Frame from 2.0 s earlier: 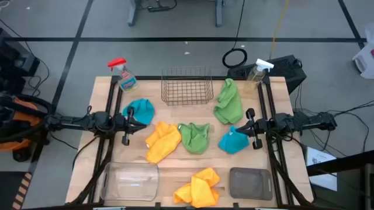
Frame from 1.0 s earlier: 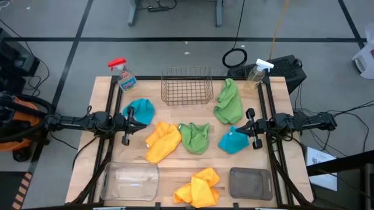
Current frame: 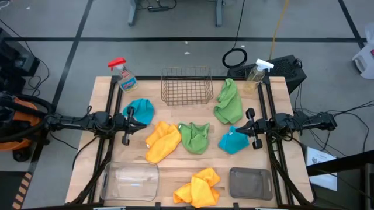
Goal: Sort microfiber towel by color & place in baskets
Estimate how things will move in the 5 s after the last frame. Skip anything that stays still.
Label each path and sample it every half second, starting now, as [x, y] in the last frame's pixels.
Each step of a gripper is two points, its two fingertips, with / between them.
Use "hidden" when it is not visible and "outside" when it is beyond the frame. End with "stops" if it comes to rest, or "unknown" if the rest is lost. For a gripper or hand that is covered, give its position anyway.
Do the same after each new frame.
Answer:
robot's left gripper: [147, 126]/[146, 127] [147, 126]/[146, 127] [147, 126]/[146, 127] [147, 126]/[146, 127] [147, 126]/[146, 127] [147, 126]/[146, 127] [144, 122]/[143, 123] [135, 114]/[135, 115] [131, 108]/[131, 109] [133, 106]/[133, 107] [137, 105]/[137, 107]
robot's right gripper: [235, 131]/[235, 131] [235, 131]/[235, 131] [235, 131]/[235, 131] [235, 131]/[235, 131] [235, 131]/[235, 131] [235, 130]/[235, 130] [235, 130]/[235, 130] [236, 130]/[236, 130] [236, 130]/[236, 130] [238, 128]/[238, 128] [241, 122]/[241, 122]

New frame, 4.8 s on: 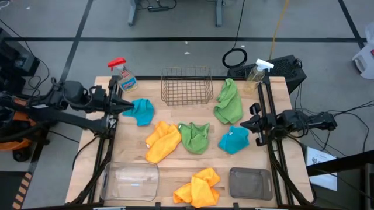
robot's left gripper: [136, 105]/[136, 106] [140, 104]/[140, 106] [141, 105]/[141, 106] [144, 110]/[144, 111] [148, 115]/[148, 116] [145, 106]/[146, 108] [144, 103]/[145, 105] [139, 100]/[143, 106] [139, 99]/[145, 103] [143, 100]/[149, 105] [148, 103]/[148, 103]
robot's right gripper: [241, 124]/[241, 124] [244, 118]/[244, 118] [244, 108]/[244, 108] [226, 115]/[226, 115] [217, 123]/[217, 123] [212, 134]/[212, 134] [216, 142]/[216, 142] stops

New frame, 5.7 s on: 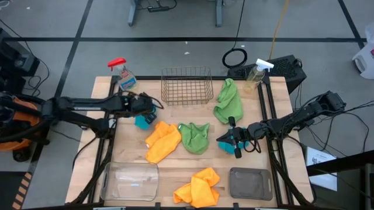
teal microfiber towel: [144, 117] [148, 119] [153, 120] [157, 121] [168, 121] [185, 120] [192, 124] [194, 123] [193, 124] [196, 121] [201, 113]
robot's left gripper: [149, 106]/[149, 106] [148, 111]/[148, 111] [150, 111]/[150, 111] [152, 109]/[152, 109] [167, 110]/[168, 110] [184, 110]/[184, 110] [191, 113]/[191, 113] [195, 117]/[195, 117] [195, 117]/[195, 117] [192, 116]/[193, 120] [181, 116]/[182, 125]
robot's right gripper: [216, 140]/[216, 140] [216, 140]/[216, 140] [216, 139]/[216, 139] [216, 137]/[216, 137] [216, 137]/[216, 137] [212, 124]/[212, 123] [204, 124]/[206, 116] [200, 124]/[205, 111] [195, 124]/[196, 118] [200, 120]/[200, 120] [206, 114]/[206, 114]

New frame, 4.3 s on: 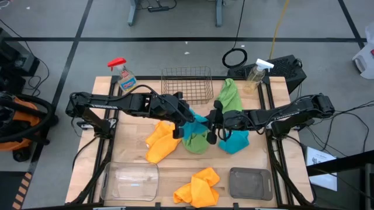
teal microfiber towel: [193, 124] [199, 116] [204, 109] [203, 97] [194, 88] [193, 84] [193, 85] [194, 87] [194, 89] [192, 90] [191, 90]
robot's left gripper: [195, 117]/[195, 117] [183, 114]/[184, 124] [178, 117]/[179, 124] [175, 118]/[176, 123] [174, 121]/[176, 125] [179, 123]/[180, 128] stops
robot's right gripper: [197, 120]/[197, 120] [204, 118]/[204, 117] [208, 105]/[208, 105] [206, 92]/[206, 92] [195, 81]/[195, 81] [189, 77]/[189, 77] [189, 76]/[189, 76] [190, 81]/[190, 81] [189, 85]/[189, 85] [188, 87]/[189, 86] [191, 88]/[192, 85]

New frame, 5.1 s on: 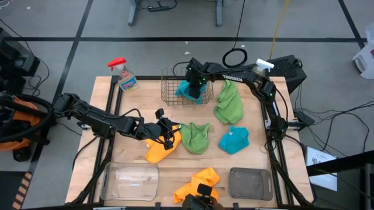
robot's left gripper: [180, 124]/[181, 128] [179, 124]/[181, 128] [179, 124]/[181, 128] [179, 124]/[180, 128] [179, 124]/[180, 128] [182, 130]/[183, 134] [183, 132]/[183, 136] [183, 132]/[183, 136] [183, 132]/[183, 136] [184, 133]/[184, 137] [188, 134]/[188, 138]
robot's right gripper: [192, 87]/[193, 84] [191, 84]/[191, 84] [190, 91]/[190, 91] [192, 89]/[193, 86] [202, 91]/[205, 84] [223, 105]/[227, 96] [230, 131]/[233, 122] [229, 145]/[231, 137] [230, 147]/[233, 136] [228, 146]/[230, 140] [228, 144]/[228, 143]

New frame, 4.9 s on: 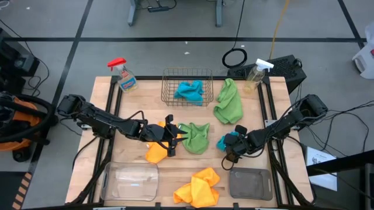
teal microfiber towel: [230, 142] [223, 135] [216, 129] [209, 121] [201, 115] [197, 113] [197, 112] [197, 107] [193, 96] [188, 86] [191, 86]
robot's left gripper: [188, 134]/[188, 138] [188, 134]/[188, 138] [190, 131]/[191, 139] [198, 128]/[200, 138] [198, 120]/[201, 130] [197, 114]/[201, 124] [197, 116]/[198, 117] [193, 106]/[193, 106] [188, 88]/[188, 88] [183, 77]/[183, 77] [188, 77]/[188, 77]
robot's right gripper: [228, 144]/[229, 144] [224, 140]/[224, 140] [216, 131]/[216, 131] [210, 120]/[210, 120] [200, 116]/[200, 116] [196, 116]/[196, 116] [196, 117]/[196, 117] [200, 118]/[204, 110] [203, 118]/[207, 110] stops

